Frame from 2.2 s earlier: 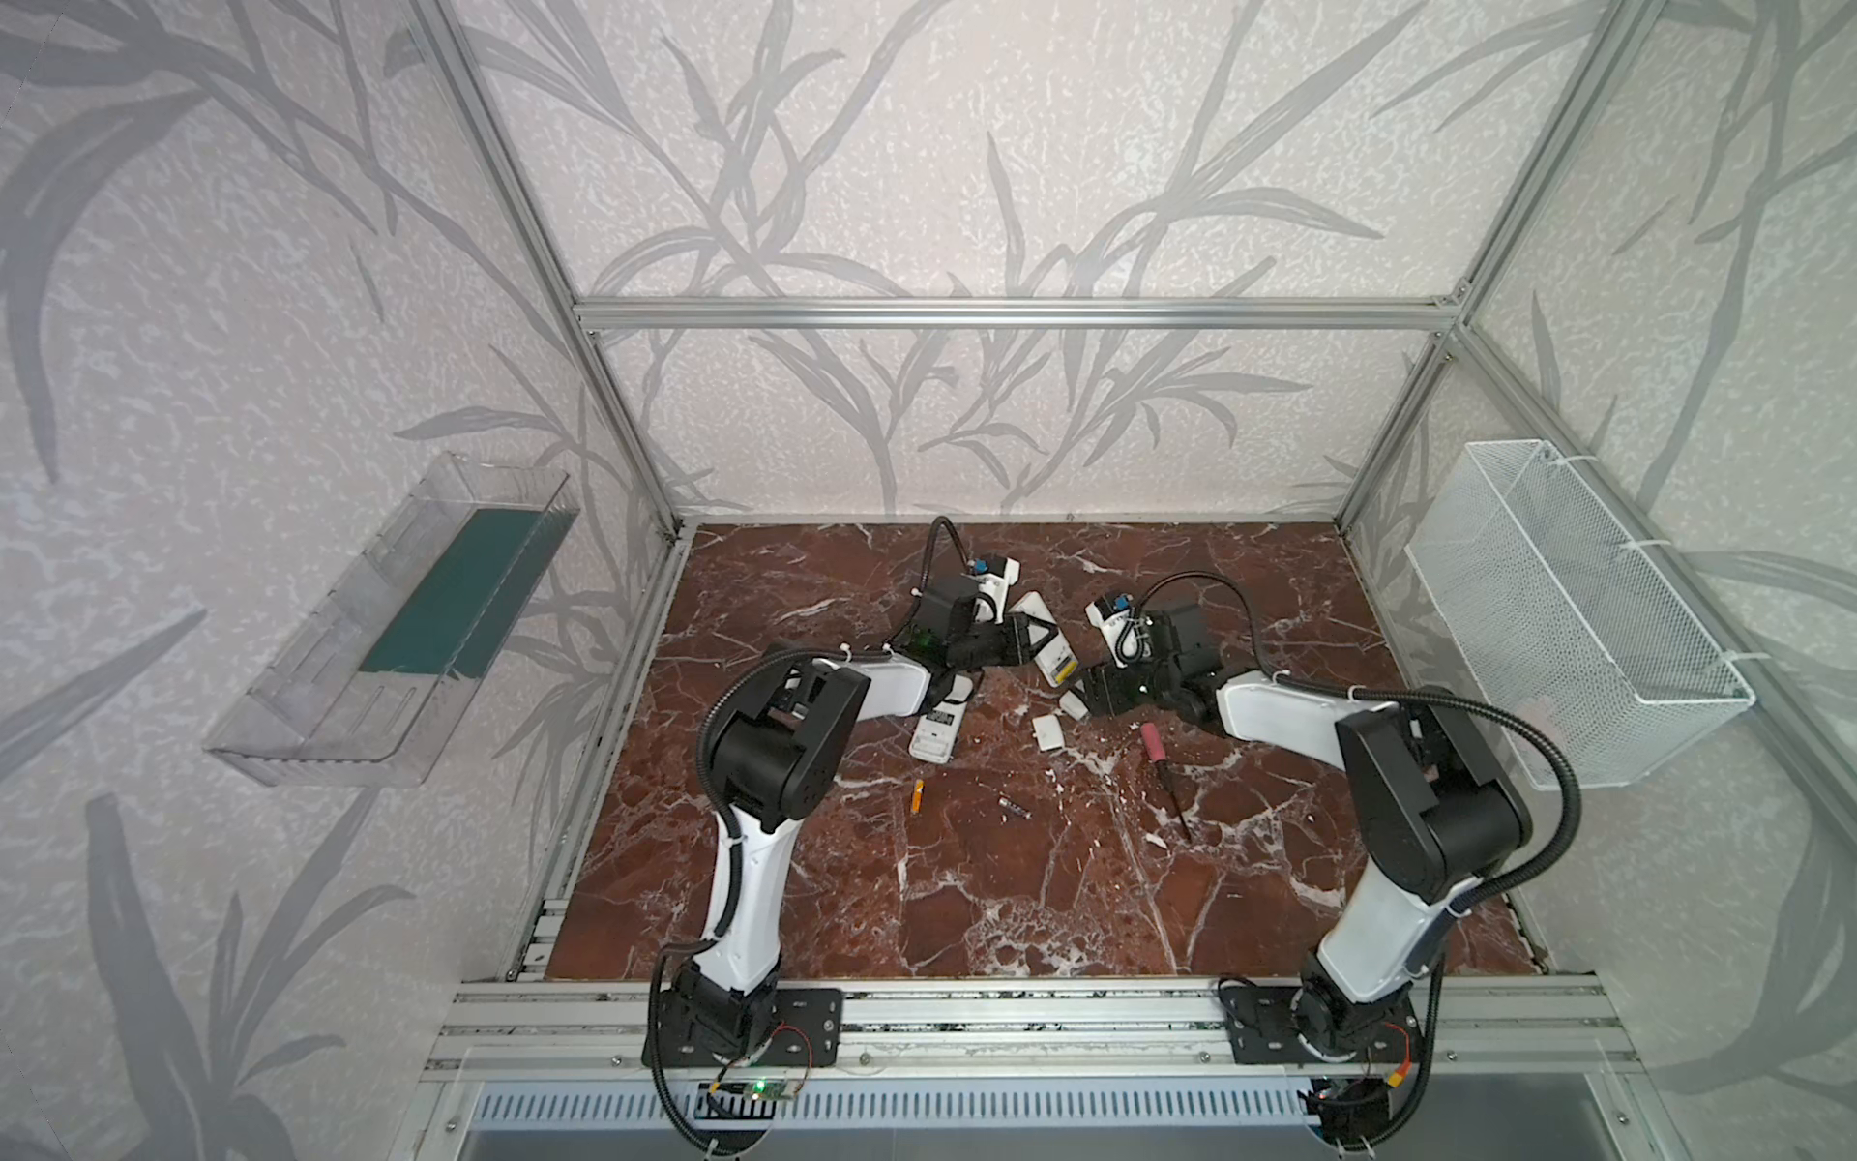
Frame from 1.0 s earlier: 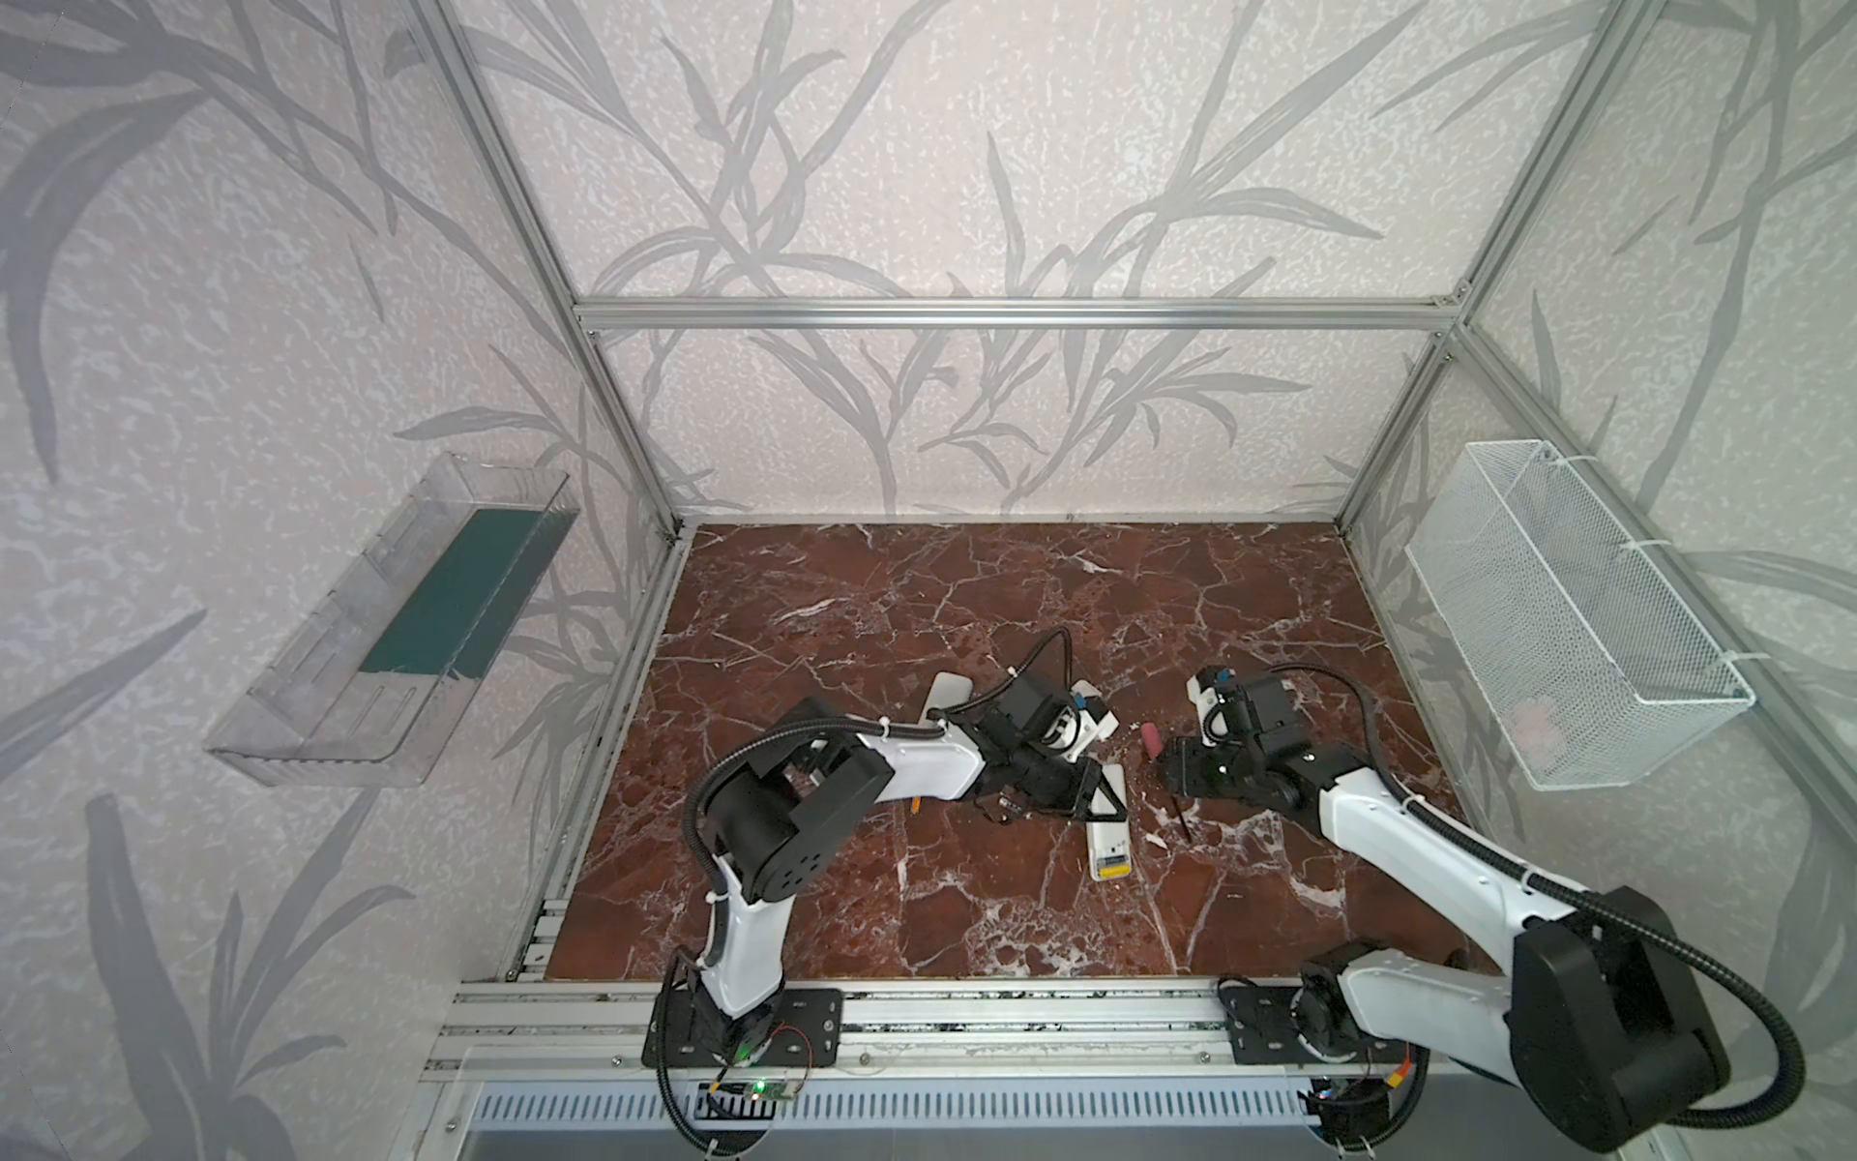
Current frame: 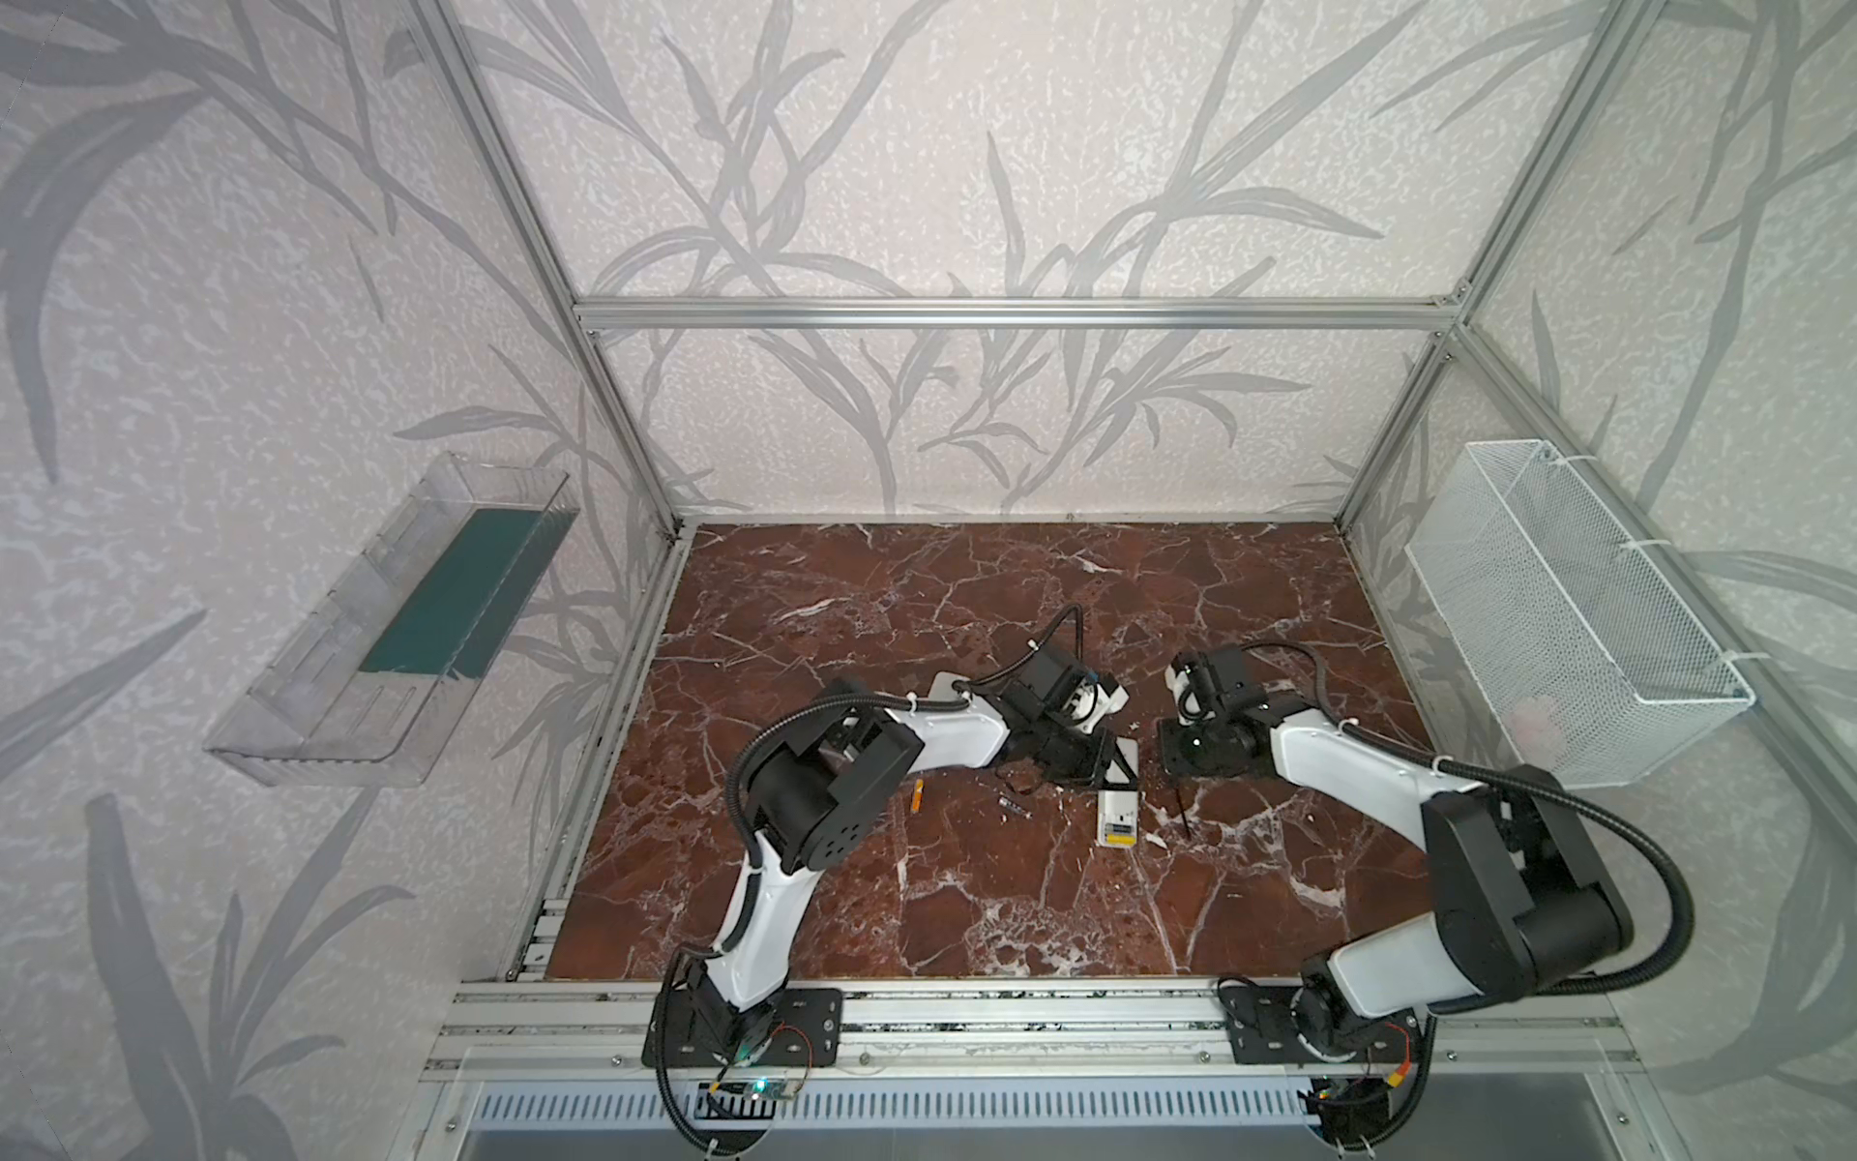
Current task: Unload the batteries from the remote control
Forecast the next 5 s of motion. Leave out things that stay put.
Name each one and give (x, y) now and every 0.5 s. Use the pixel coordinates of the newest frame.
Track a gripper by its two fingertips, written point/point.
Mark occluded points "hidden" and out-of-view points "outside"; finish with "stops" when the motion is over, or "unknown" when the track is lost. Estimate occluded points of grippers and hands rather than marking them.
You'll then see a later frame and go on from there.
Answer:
white remote control with yellow batteries: (1117, 795) (1164, 740) stops
red-handled screwdriver: (1172, 778) (1230, 740) (1226, 728) (1222, 716) (1174, 692) (1151, 657) (1137, 627) (1128, 603) (1131, 610) (1147, 629) (1162, 640)
robot's left gripper: (1130, 783)/(1136, 783) (1169, 729)/(1178, 728) (1149, 712)/(1173, 712) (1109, 702)/(1135, 704) (1093, 672)/(1116, 684) (1125, 682)/(1136, 692) (1145, 703)/(1146, 704) (1123, 665)/(1123, 665) (1125, 682)/(1125, 682) (1116, 669)/(1111, 679) (1097, 651)/(1121, 680)
robot's right gripper: (1157, 749)/(1168, 749) (1216, 708)/(1227, 710) (1216, 707)/(1228, 709) (1212, 702)/(1223, 704) (1158, 657)/(1168, 658) (1136, 622)/(1146, 622) (1140, 614)/(1151, 614) (1145, 598)/(1163, 586) (1117, 594)/(1122, 581) (1122, 592)/(1124, 588) (1162, 597)/(1173, 594)

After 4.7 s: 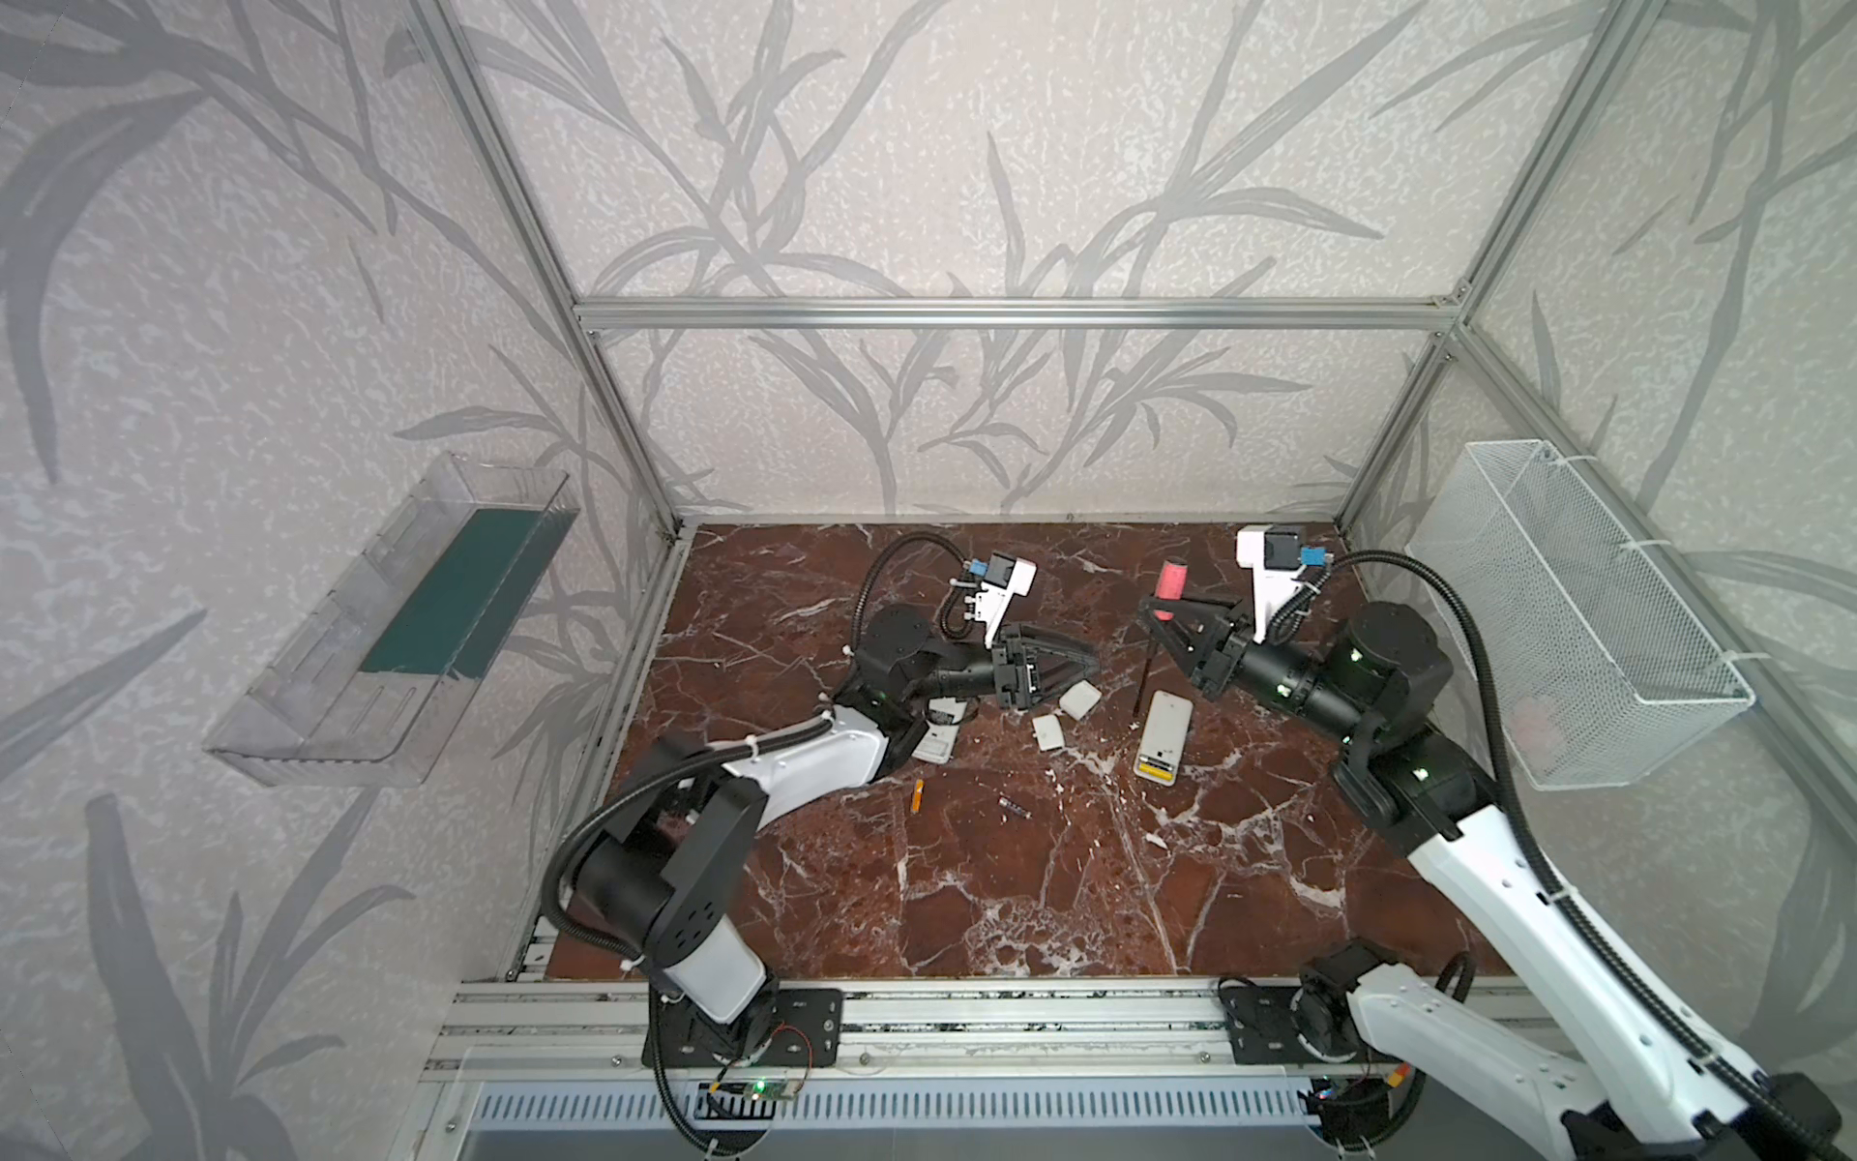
red-handled screwdriver: (1155, 639) (1167, 641) (1168, 648) (1167, 657) (1178, 672) (1207, 697) (1236, 723) (1199, 699) (1165, 676) (1171, 679) (1189, 693)
robot's left gripper: (1091, 654)/(1095, 670) (1117, 677)/(1143, 712) (1153, 691)/(1158, 697) (1137, 707)/(1137, 707) (1136, 717)/(1137, 721) (1109, 715)/(1130, 752) (1100, 753)/(1122, 782) (1103, 740)/(1125, 764) (1092, 722)/(1115, 742) (1099, 732)/(1121, 744) (1094, 749)/(1117, 758)
robot's right gripper: (1141, 596)/(1147, 592) (1158, 598)/(1169, 596) (1159, 599)/(1170, 598) (1134, 620)/(1167, 617) (1139, 635)/(1148, 635) (1211, 672)/(1225, 671) (1234, 690)/(1248, 692) (1193, 675)/(1204, 677) (1151, 639)/(1161, 641) (1173, 636)/(1184, 638) (1173, 660)/(1184, 661)

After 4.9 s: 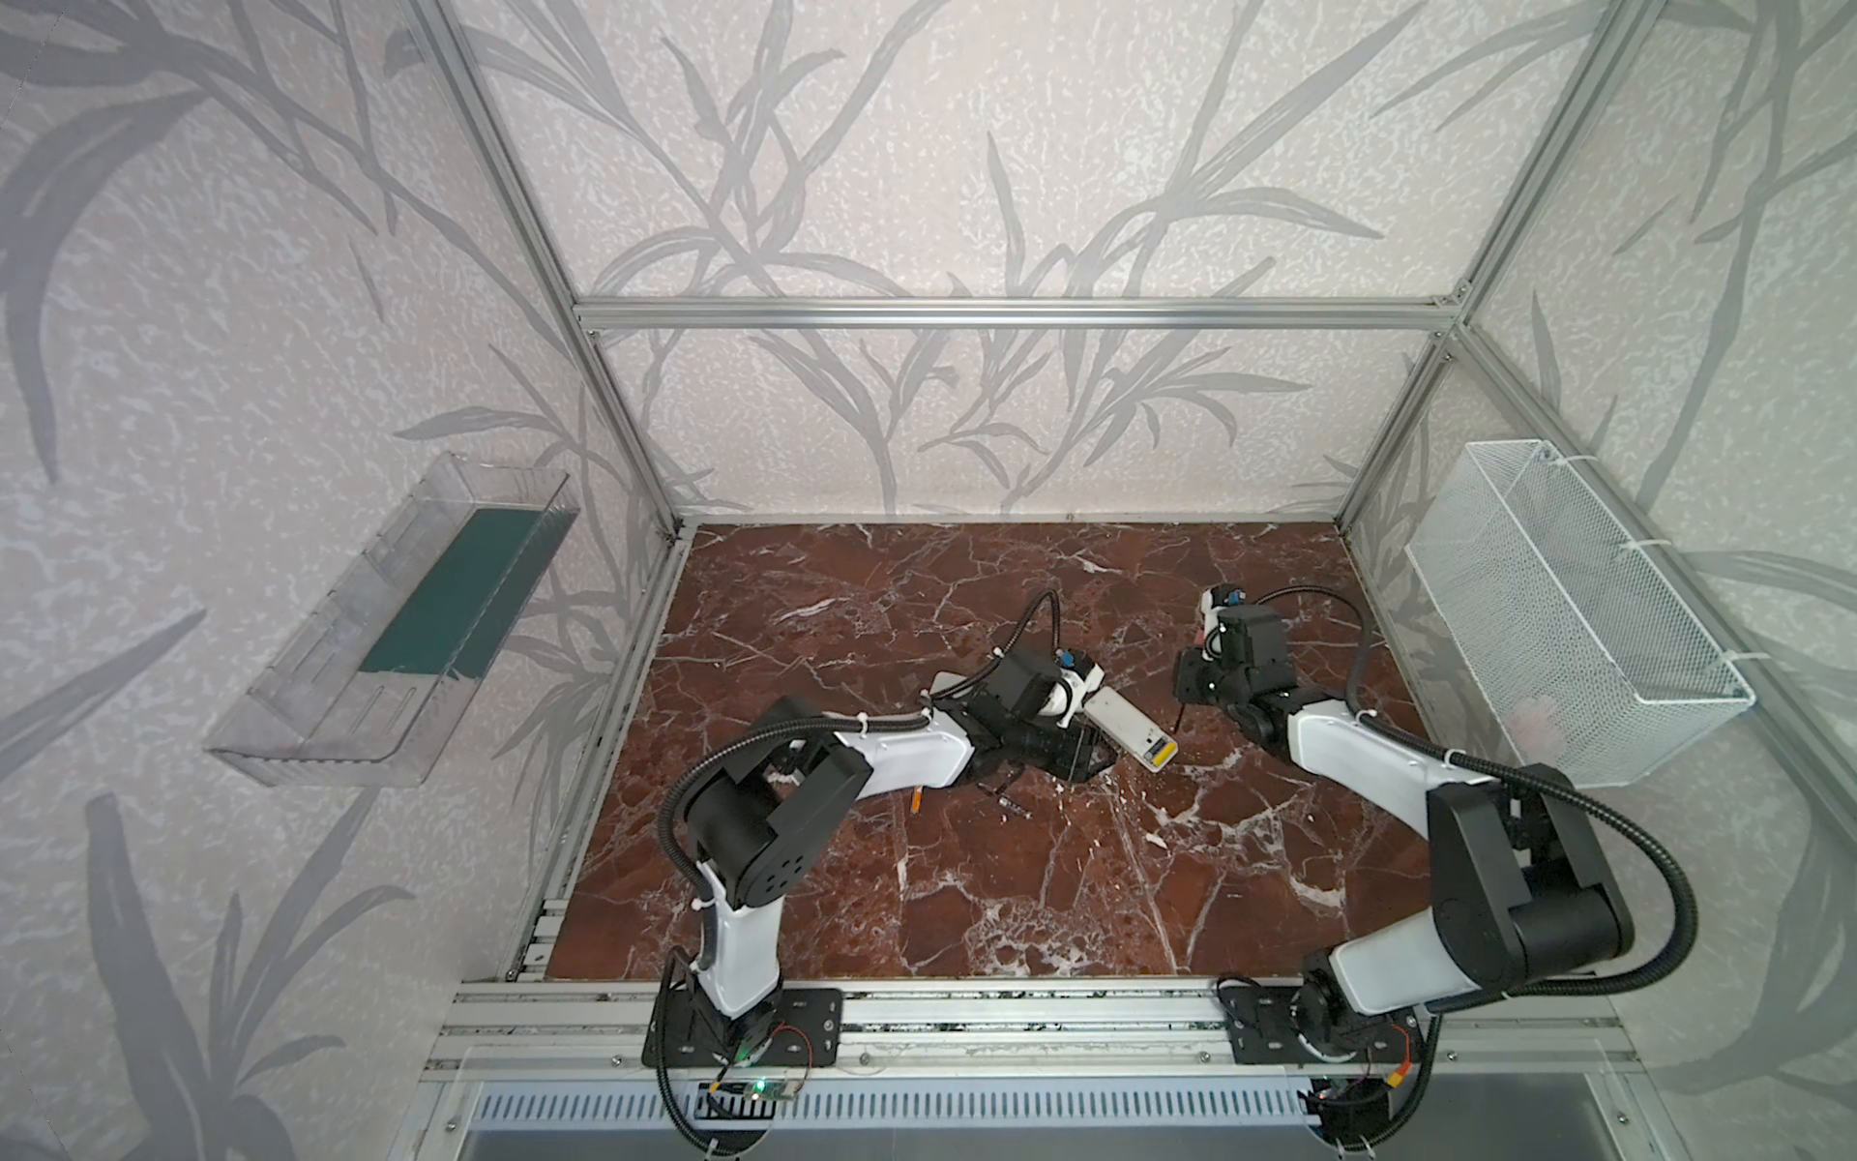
red-handled screwdriver: (1190, 691) (1185, 700) (1185, 708) (1187, 713) (1185, 712) (1179, 714) (1182, 714) (1192, 716) (1201, 718) (1208, 721) (1214, 724)
robot's left gripper: (1095, 749)/(1117, 758) (1091, 753)/(1114, 761) (1113, 735)/(1134, 740) (1125, 747)/(1143, 749) stops
robot's right gripper: (1179, 654)/(1189, 655) (1165, 672)/(1175, 674) (1182, 661)/(1195, 663) (1178, 673)/(1190, 676) (1178, 664)/(1190, 667) (1173, 670)/(1184, 672) (1174, 673)/(1186, 676) (1177, 674)/(1188, 678) (1203, 678)/(1212, 685) (1217, 683)/(1224, 692) (1224, 688)/(1230, 698)

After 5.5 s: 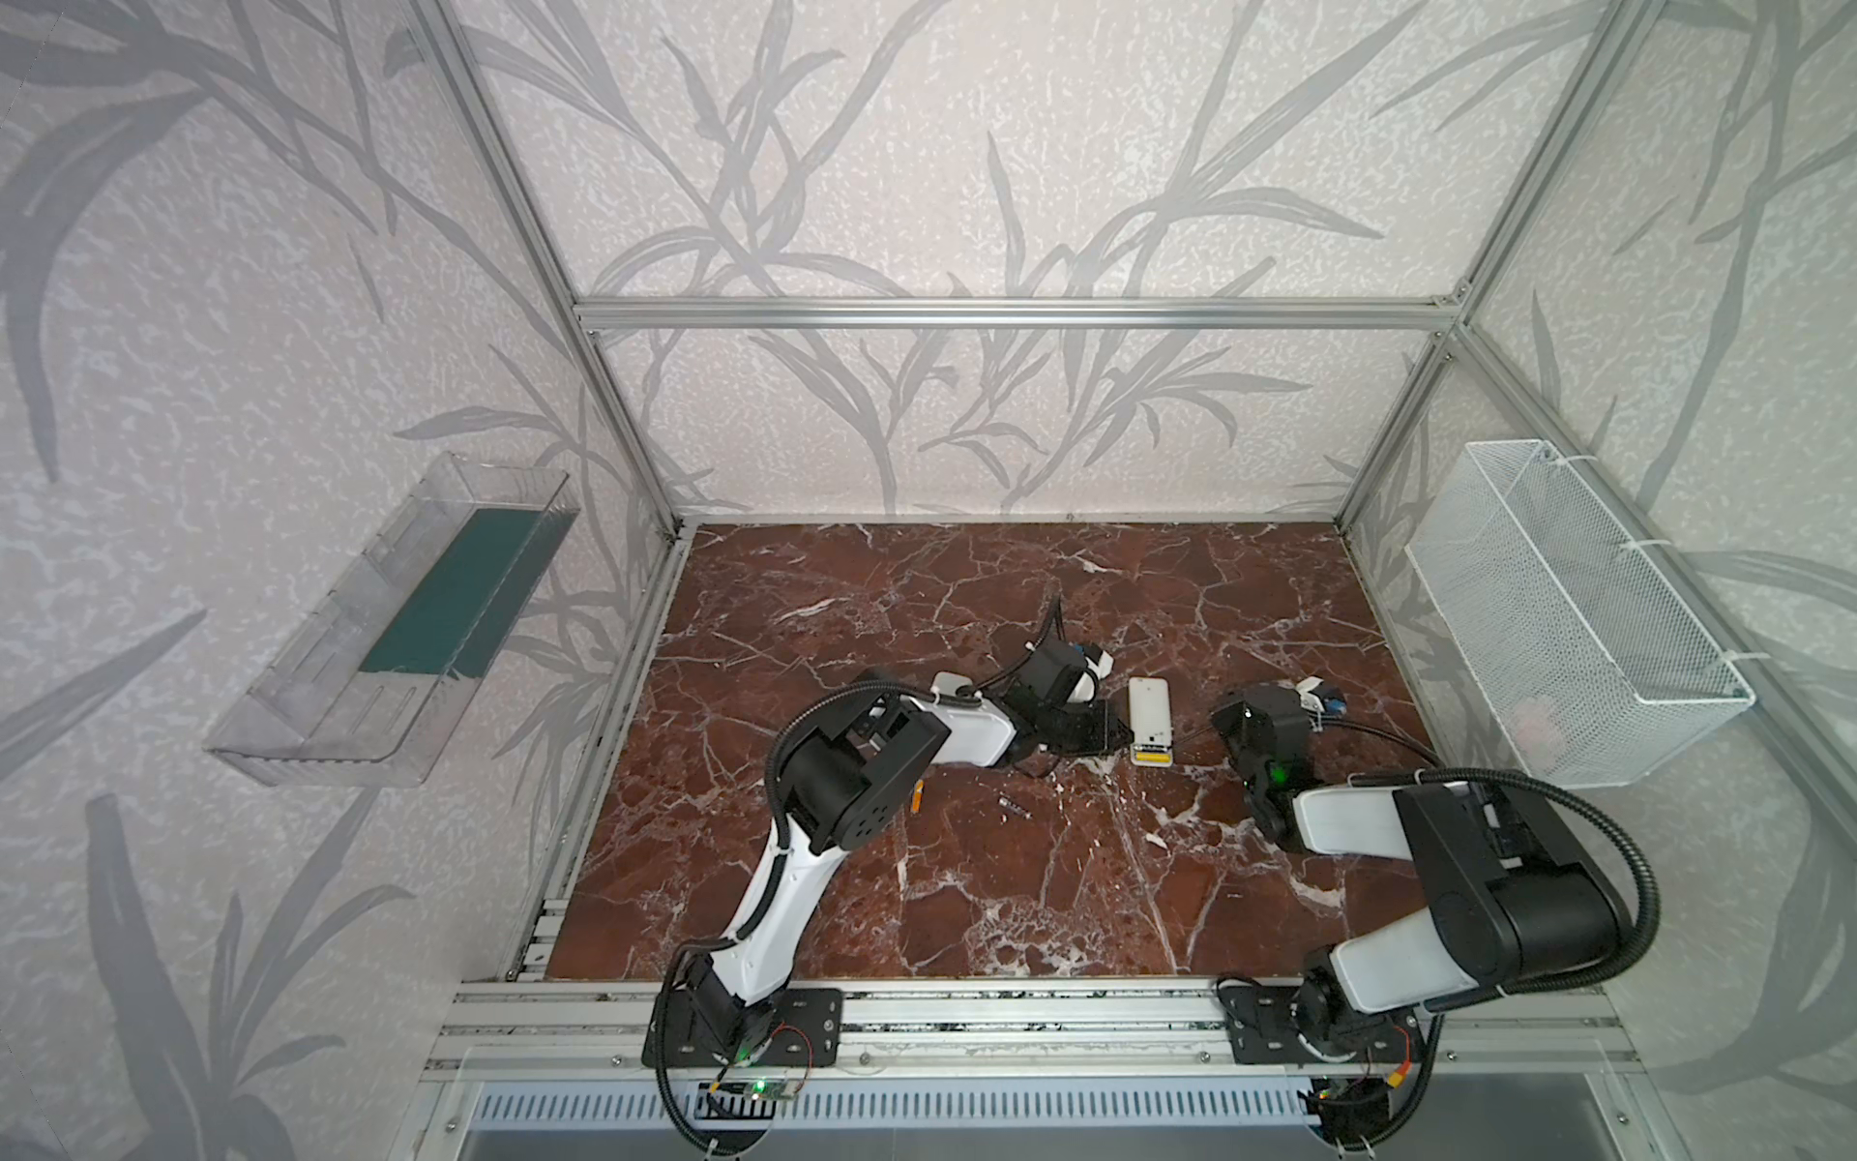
white remote control with yellow batteries: (1149, 723) (1164, 736) (1182, 752) (1184, 752) (1184, 752) (1184, 752) (1174, 747) (1148, 733) (1132, 724) stops
red-handled screwdriver: (1219, 729) (1219, 722) (1238, 694) (1252, 680) (1234, 700) (1219, 702) (1221, 693) (1190, 683) (1172, 665) (1178, 647) (1189, 633)
robot's left gripper: (1136, 741)/(1137, 741) (1146, 749)/(1146, 749) (1149, 756)/(1151, 756) (1144, 757)/(1149, 757) (1134, 758)/(1139, 758) (1109, 749)/(1114, 749) (1098, 754)/(1103, 754) (1088, 731)/(1094, 731) (1082, 727)/(1090, 727) (1103, 675)/(1121, 687) (1168, 678)/(1183, 699)
robot's right gripper: (1225, 687)/(1229, 696) (1200, 673)/(1203, 681) (1205, 669)/(1210, 678) (1270, 655)/(1281, 661) (1232, 665)/(1244, 670) (1226, 664)/(1238, 669) (1232, 691)/(1243, 697) (1178, 689)/(1189, 695) (1158, 657)/(1168, 661) (1172, 585)/(1183, 589) (1161, 606)/(1171, 609)

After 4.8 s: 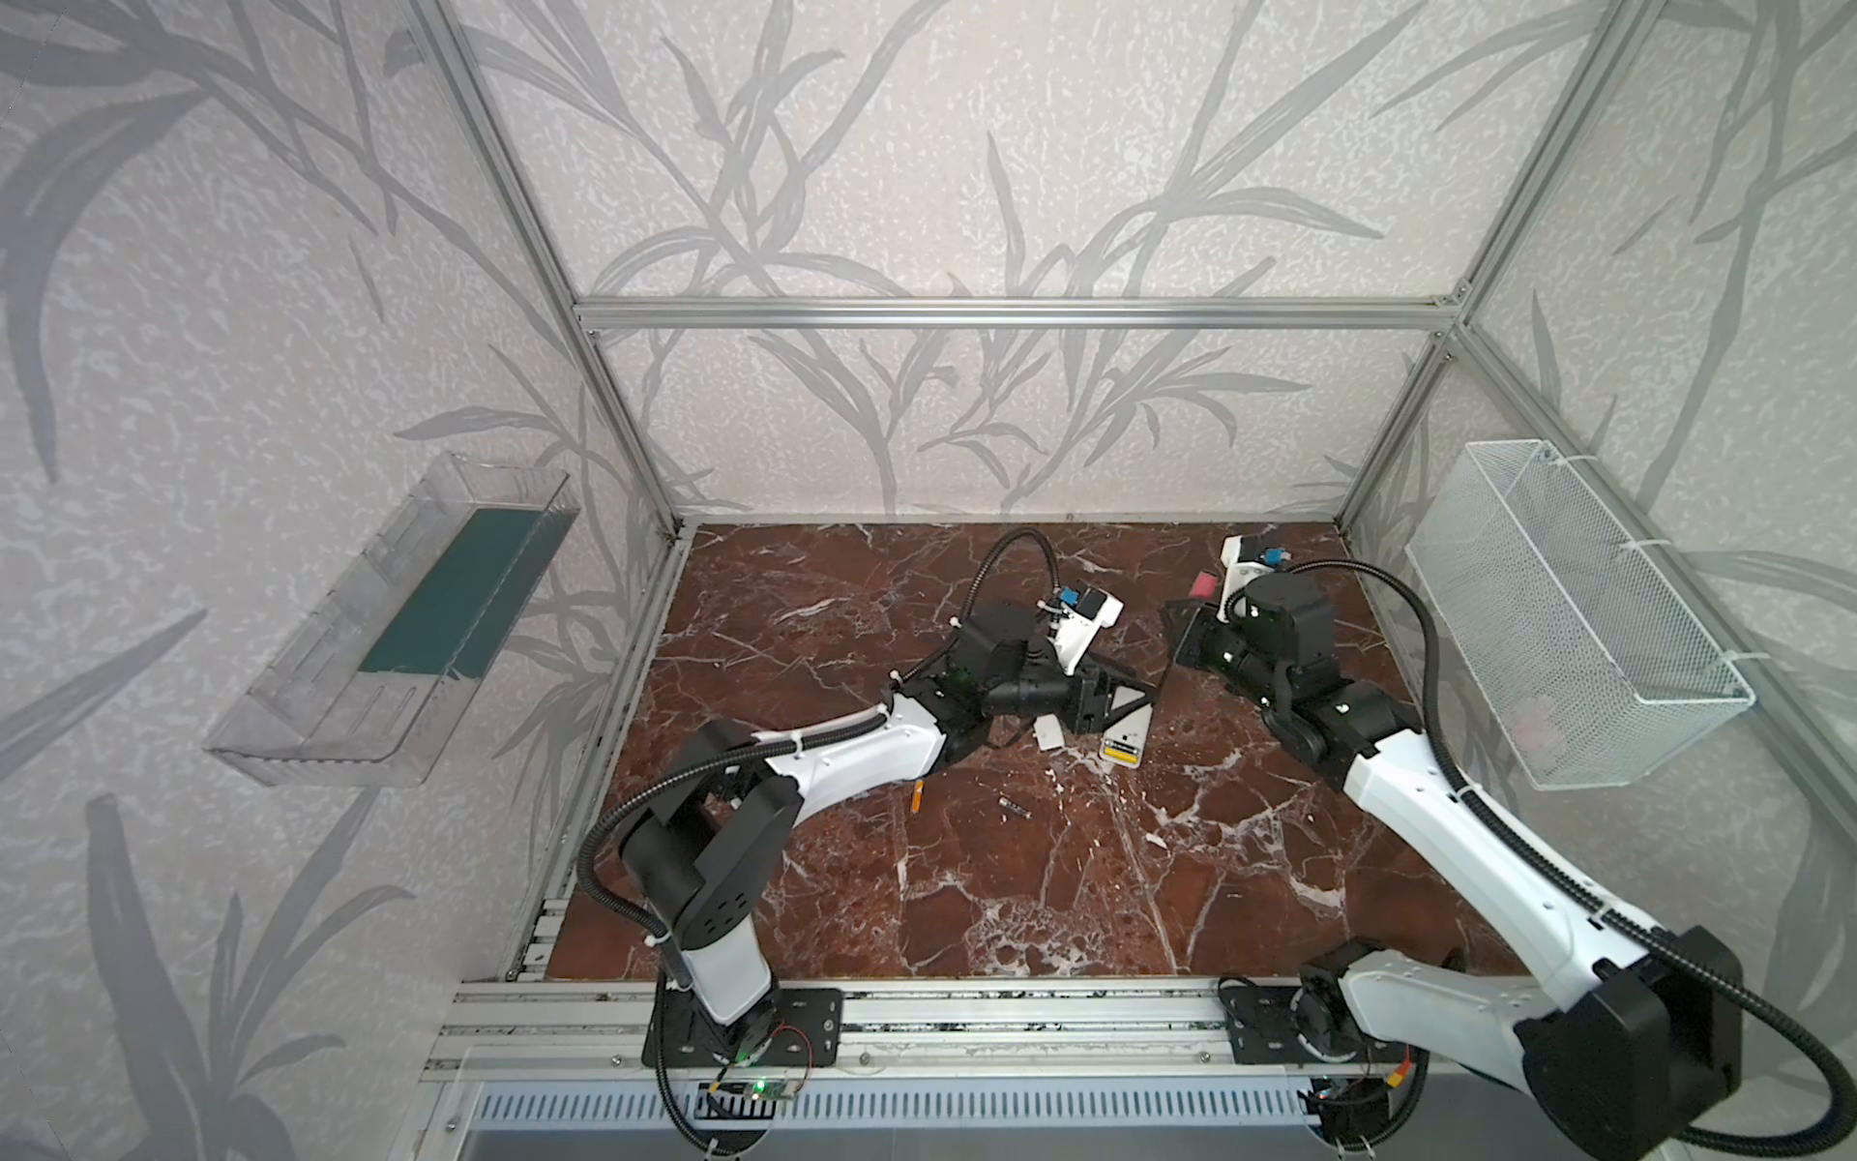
red-handled screwdriver: (1184, 630) (1196, 636) (1198, 650) (1201, 653) (1201, 665) (1182, 680) (1179, 674) (1183, 699) (1212, 735) (1203, 739) (1187, 725)
robot's left gripper: (1137, 677)/(1154, 695) (1169, 685)/(1180, 700) (1151, 694)/(1164, 712) (1152, 689)/(1171, 716) (1169, 714)/(1169, 715) (1163, 718)/(1163, 719) (1160, 715)/(1160, 715) (1139, 702)/(1156, 733) (1081, 730)/(1105, 750) stops
robot's right gripper: (1162, 598)/(1173, 601) (1171, 609)/(1180, 612) (1182, 614)/(1192, 617) (1180, 621)/(1189, 625) (1175, 622)/(1188, 628) (1181, 604)/(1200, 616) (1169, 624)/(1182, 631) (1172, 650)/(1181, 652) (1203, 705)/(1216, 706) (1196, 704)/(1210, 706) (1190, 690)/(1203, 693)

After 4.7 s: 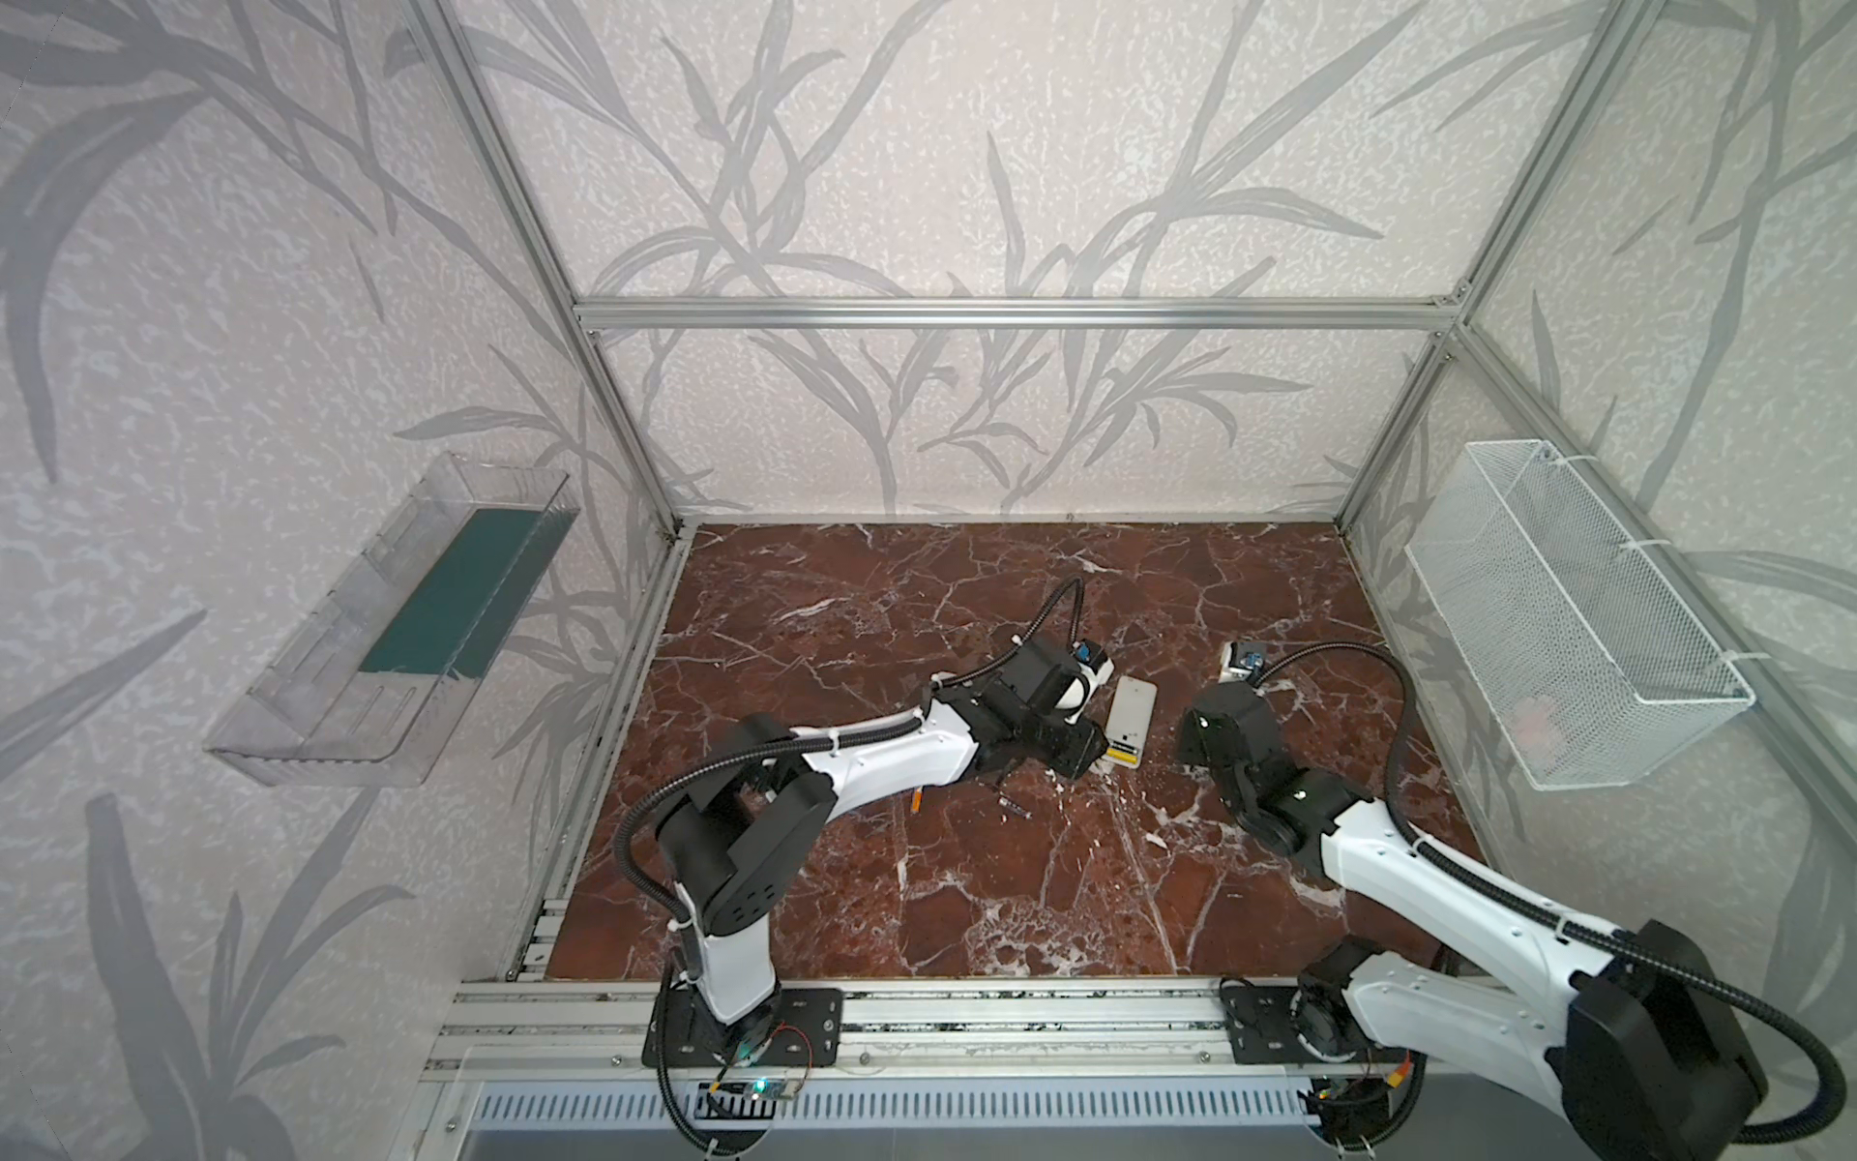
red-handled screwdriver: (1196, 737) (1181, 716) (1166, 696) (1158, 682) (1172, 694) (1177, 704) stops
robot's right gripper: (1199, 697)/(1213, 700) (1174, 678)/(1186, 680) (1152, 639)/(1163, 642) (1160, 625)/(1171, 628) (1177, 650)/(1189, 653) (1166, 668)/(1178, 671) (1192, 664)/(1204, 667) (1172, 681)/(1184, 683) stops

